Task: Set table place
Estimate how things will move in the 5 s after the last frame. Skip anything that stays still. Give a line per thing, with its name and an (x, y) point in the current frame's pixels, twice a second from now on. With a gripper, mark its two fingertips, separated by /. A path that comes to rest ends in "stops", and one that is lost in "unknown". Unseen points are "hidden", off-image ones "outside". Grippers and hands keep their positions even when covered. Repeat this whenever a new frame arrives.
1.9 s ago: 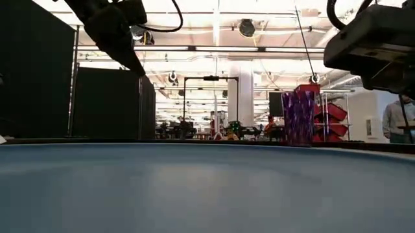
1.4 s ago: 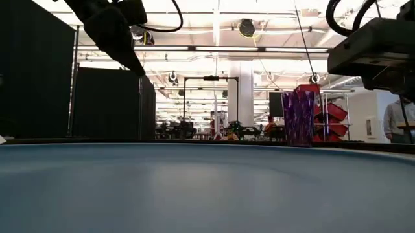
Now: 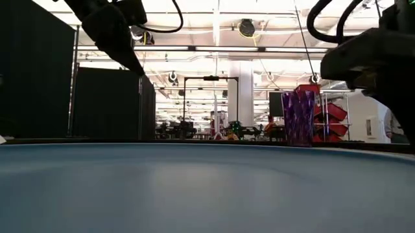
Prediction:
left gripper: (141, 76)/(145, 74) (140, 76)/(143, 74) (138, 76)/(141, 74) (136, 76)/(140, 74) (135, 76)/(139, 74) (134, 76)/(138, 74) (134, 76)/(137, 74) (136, 76)/(139, 74) (155, 62)/(158, 60) (172, 67)/(175, 65) (165, 89)/(169, 87)
right gripper: (414, 154)/(414, 154) (414, 154)/(414, 154) (414, 154)/(414, 154) (414, 154)/(414, 154) (414, 154)/(414, 154) (414, 154)/(414, 154) (404, 152)/(414, 152) (330, 88)/(340, 91) (281, 71)/(286, 73) (268, 78)/(271, 79) (281, 87)/(288, 88)

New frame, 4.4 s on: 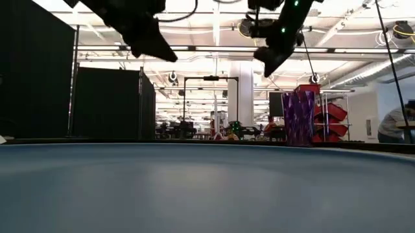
purple faceted cup: (298, 119) (298, 119) (298, 119) (299, 120) (281, 112) (233, 101) (197, 100) (191, 110) stops
left gripper: (174, 62)/(177, 60) (165, 89)/(169, 86) (163, 91)/(167, 89) (163, 91)/(167, 89) (165, 90)/(168, 88) (158, 63)/(160, 61) (147, 46)/(150, 43) (141, 48)/(144, 45) (141, 48)/(144, 45) (130, 79)/(135, 76) (144, 79)/(148, 77)
right gripper: (265, 76)/(267, 77) (281, 87)/(288, 87) (282, 89)/(289, 91) (289, 103)/(294, 104) (272, 95)/(275, 97) (227, 81)/(230, 82) (193, 80)/(196, 81) (184, 92)/(187, 93) (177, 67)/(180, 71) (216, 45)/(219, 47) (251, 86)/(256, 87)

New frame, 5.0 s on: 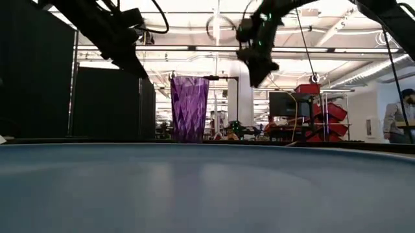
left gripper: (144, 79)/(148, 77) (146, 78)/(149, 76) (152, 68)/(155, 66) (158, 45)/(163, 43) (164, 69)/(168, 67) (182, 61)/(187, 58) (182, 73)/(191, 62) (171, 69)/(180, 61) (172, 89)/(182, 82) (175, 101)/(184, 95) (176, 103)/(185, 97)
right gripper: (251, 86)/(256, 87) (260, 112)/(265, 113) (267, 135)/(273, 135) (270, 139)/(276, 139) (271, 140)/(277, 140) (272, 140)/(278, 140) (272, 140)/(278, 140) (272, 140)/(278, 140) (272, 140)/(278, 140) (272, 141)/(278, 141) (272, 145)/(278, 145)

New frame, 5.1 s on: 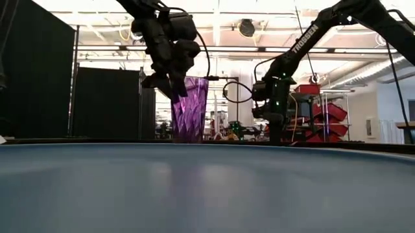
metal utensil: (285, 145) (285, 145) (282, 138) (282, 116) (321, 91) (388, 24) (407, 20) hidden hidden hidden (413, 145)
left gripper: (176, 103)/(185, 96) (177, 102)/(187, 96) (177, 102)/(187, 95) (170, 103)/(178, 97) (167, 103)/(175, 101) (176, 90)/(187, 89) (182, 85)/(192, 83) (185, 82)/(195, 80) (187, 80)/(197, 76) stops
right gripper: (272, 146)/(278, 146) (273, 146)/(276, 146) (275, 138)/(279, 138) (283, 117)/(286, 117) (324, 94)/(328, 95) outside outside outside outside outside outside

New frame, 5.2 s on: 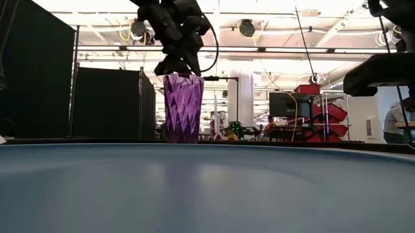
metal utensil: (413, 145) (411, 149) (409, 153) (409, 153) (409, 153) (408, 153) (404, 153) (407, 153) (412, 152) stops
left gripper: (189, 78)/(200, 76) (190, 77)/(200, 76) (190, 77)/(200, 75) (191, 77)/(200, 74) (189, 77)/(198, 75) (189, 77)/(198, 75) (189, 77)/(198, 75) (189, 78)/(198, 75) (187, 78)/(196, 76) (187, 79)/(196, 76) (173, 67)/(181, 64)
right gripper: outside outside (378, 97)/(399, 97) (402, 111)/(414, 113) outside outside outside outside outside outside outside

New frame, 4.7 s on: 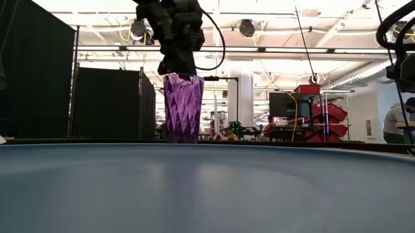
purple faceted cup: (183, 110) (183, 110) (183, 110) (183, 110) (183, 110) (183, 110) (187, 109) (214, 85) (271, 58) (303, 78) (300, 95)
left gripper: (187, 79)/(196, 76) (163, 60)/(171, 56) (139, 41)/(146, 36) (121, 27)/(127, 21) (124, 38)/(129, 31) (128, 49)/(131, 41) (129, 54)/(132, 46) (128, 54)/(132, 47) (129, 54)/(132, 46) stops
right gripper: outside outside outside (241, 44)/(245, 55) (221, 60)/(227, 70) (202, 76)/(208, 84) (195, 96)/(201, 103) (219, 85)/(223, 90) (274, 60)/(279, 62) (305, 82)/(310, 83) (303, 99)/(308, 100)

